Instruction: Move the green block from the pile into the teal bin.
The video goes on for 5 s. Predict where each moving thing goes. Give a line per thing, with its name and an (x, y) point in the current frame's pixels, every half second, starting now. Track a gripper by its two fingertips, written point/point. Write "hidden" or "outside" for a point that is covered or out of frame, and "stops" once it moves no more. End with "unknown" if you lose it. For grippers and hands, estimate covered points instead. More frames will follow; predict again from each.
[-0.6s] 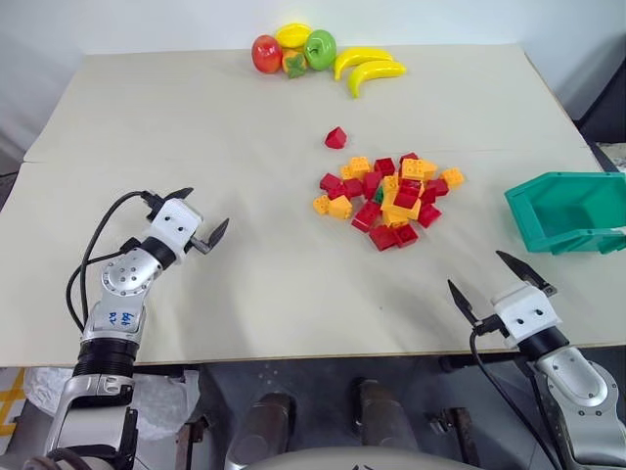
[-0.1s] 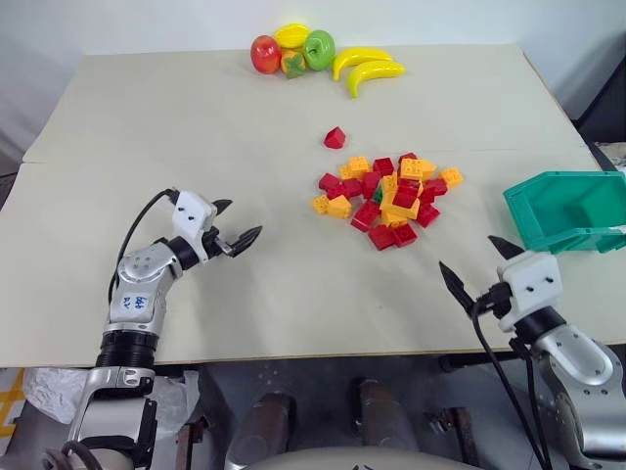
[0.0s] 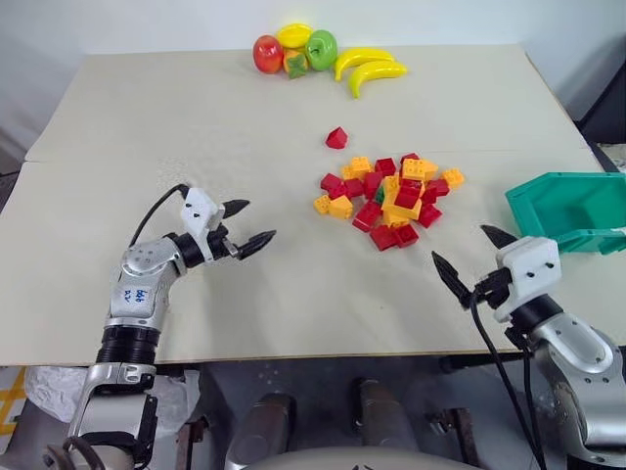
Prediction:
green block: (383, 194) hidden hidden hidden (383, 185) (383, 185) (382, 185) (378, 175) (393, 143) hidden hidden
long yellow block: (401, 204) hidden hidden (424, 210) (444, 224) (446, 224) (444, 224) (439, 222) (443, 223) (447, 224) (451, 225)
yellow and red stacked block: (412, 172) (407, 163) (403, 153) (403, 138) (405, 130) (407, 129) (405, 129) (399, 127) (405, 128) (408, 129) (412, 130)
red block: (407, 195) (404, 186) (402, 177) hidden hidden (471, 199) hidden hidden (468, 197) (472, 198) (475, 199)
left gripper: (250, 202)/(276, 231) (268, 204)/(281, 240) (285, 207)/(287, 250) (286, 208)/(288, 251) (287, 209)/(289, 252) (284, 208)/(286, 251) (291, 208)/(294, 251) (292, 210)/(297, 254) (297, 206)/(304, 250) (299, 205)/(308, 247) (302, 204)/(312, 244)
right gripper: (431, 251)/(480, 226) (393, 221)/(433, 203) (354, 192)/(385, 179) (382, 183)/(404, 171) (417, 186)/(434, 170) (448, 223)/(481, 189) (382, 195)/(408, 171) (362, 183)/(384, 164) (381, 159)/(408, 135) (414, 192)/(441, 162) (446, 225)/(474, 189)

